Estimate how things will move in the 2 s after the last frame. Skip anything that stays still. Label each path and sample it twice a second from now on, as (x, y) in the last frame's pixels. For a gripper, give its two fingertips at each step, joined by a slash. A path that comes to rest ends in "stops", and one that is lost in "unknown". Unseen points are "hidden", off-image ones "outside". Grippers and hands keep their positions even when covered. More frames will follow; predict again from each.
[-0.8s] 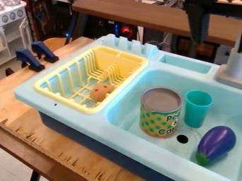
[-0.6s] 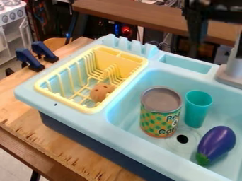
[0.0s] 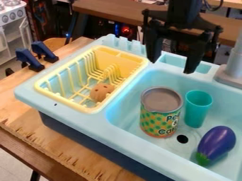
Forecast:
peas and carrots can: (161, 112) (161, 112) (161, 112) (163, 120) (166, 132)
black robot gripper: (153, 62)/(188, 73) (144, 77)/(175, 90) (143, 88)/(172, 103) (143, 101)/(172, 118) (144, 115)/(175, 134)

